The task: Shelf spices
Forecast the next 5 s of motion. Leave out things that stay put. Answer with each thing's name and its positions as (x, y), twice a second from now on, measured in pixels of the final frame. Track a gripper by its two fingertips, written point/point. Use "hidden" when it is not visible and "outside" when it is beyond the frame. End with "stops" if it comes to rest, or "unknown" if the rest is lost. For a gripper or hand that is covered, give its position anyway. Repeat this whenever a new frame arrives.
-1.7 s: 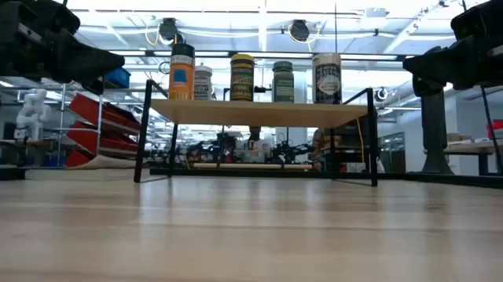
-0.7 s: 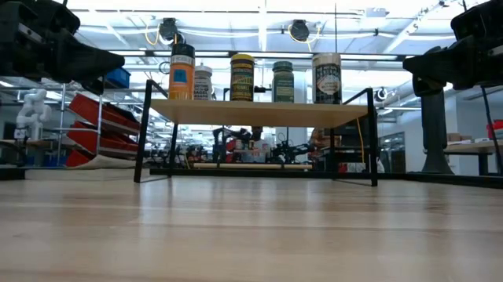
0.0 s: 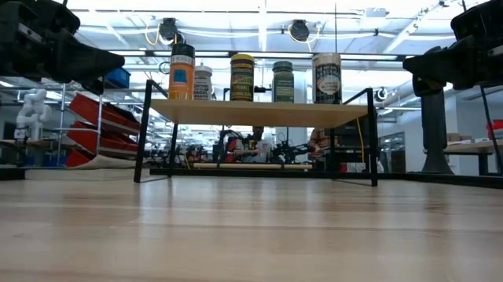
robot's right gripper: (404, 66)/(404, 66) (404, 66)/(404, 66) (404, 66)/(404, 66) (404, 66)/(404, 66) (404, 66)/(404, 66) (404, 66)/(404, 66) (404, 66)/(404, 66) (403, 59)/(403, 59) outside outside outside

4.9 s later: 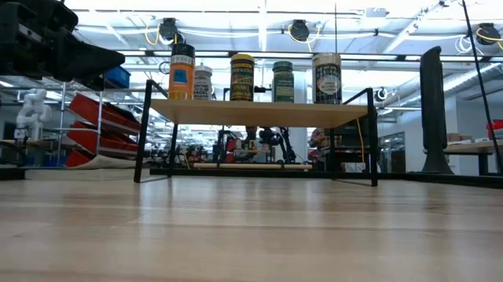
robot's left gripper: (124, 61)/(123, 60) (125, 54)/(125, 53) outside outside outside outside outside outside outside outside outside
robot's right gripper: outside outside outside outside outside outside outside outside (302, 8)/(302, 8) (316, 12)/(316, 19) (325, 38)/(321, 52)

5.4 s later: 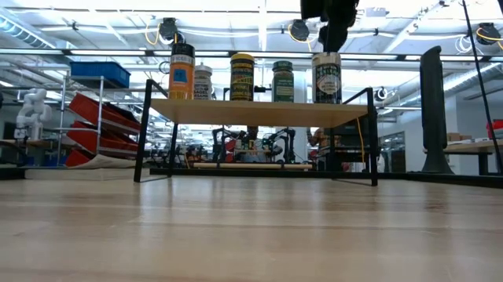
furikake seasoning jar with black label: (327, 80) (327, 80) (327, 76) (334, 49) (372, 6) (449, 33) (473, 96) (492, 128) (499, 142) (498, 146) (497, 146)
robot's right gripper: (330, 51)/(326, 65) (328, 66)/(324, 78) (327, 67)/(325, 77) (331, 29)/(328, 46) outside (454, 7)/(440, 33) (475, 70)/(459, 85) outside/(487, 119) (501, 123)/(490, 130) outside/(488, 128) (456, 57)/(448, 73)

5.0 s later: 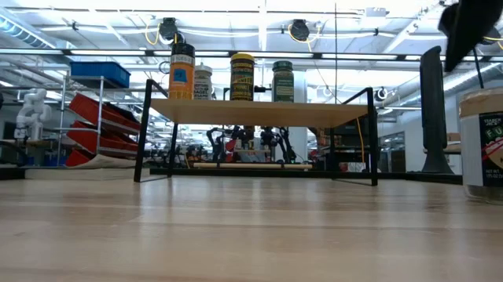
orange turmeric jar: (182, 74) (182, 74) (182, 74) (182, 74) (182, 74) (180, 70) (175, 39) (143, 9) (67, 1) (52, 40) (53, 90)
robot's left gripper: outside outside (181, 29)/(184, 20) (191, 56)/(193, 48) (189, 70)/(190, 62) (188, 68)/(188, 62) (187, 33)/(185, 23) (161, 8)/outside outside (79, 36)/(77, 17) (73, 83)/(74, 79)
robot's right gripper: (456, 57)/(448, 73) (371, 3)/(376, 17) (363, 2)/(367, 15) (362, 7)/(365, 18) (362, 7)/(365, 19) (355, 10)/(359, 20) (317, 7)/(321, 19) (304, 8)/(308, 18) (308, 12)/(311, 22) (309, 10)/(311, 22) (307, 7)/(310, 20)

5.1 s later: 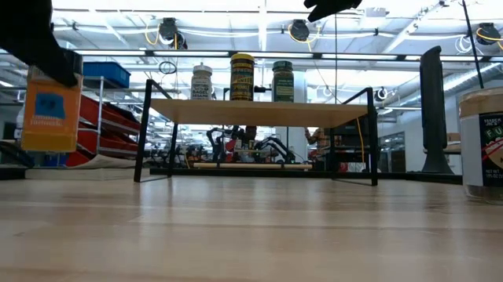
orange turmeric jar: (53, 100) (56, 106) (56, 115) (52, 129) (49, 137) stops
robot's left gripper: (71, 89)/(72, 88) (74, 94)/(76, 93) (77, 97)/(77, 91) (72, 127)/(70, 124) (73, 124)/(68, 119) (87, 94)/(84, 85) (120, 47)/(123, 35) (163, 6)/outside outside outside outside
robot's right gripper: (307, 7)/(310, 20) (308, 5)/(310, 19) (309, 3)/(310, 17) (308, 3)/(310, 17) (308, 3)/(310, 17) (306, 2)/(308, 16) (284, 8)/(290, 18) (286, 26)/(285, 39) (280, 57)/(278, 69) (280, 63)/(278, 76) (280, 71)/(278, 80)

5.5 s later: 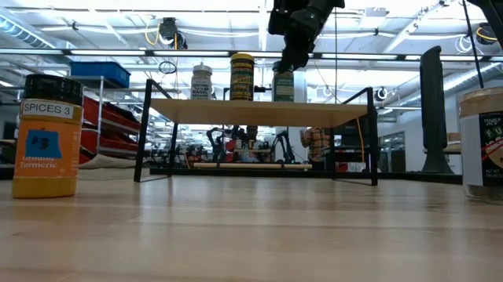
green spice jar: (283, 84) (291, 56) (299, 28) (288, 12) (266, 4) (252, 0) (252, 0) (252, 0) (220, 0) (179, 0) (138, 0)
robot's right gripper: (280, 72)/(279, 79) (287, 57)/(286, 66) outside/(296, 13) outside outside outside outside outside outside outside outside

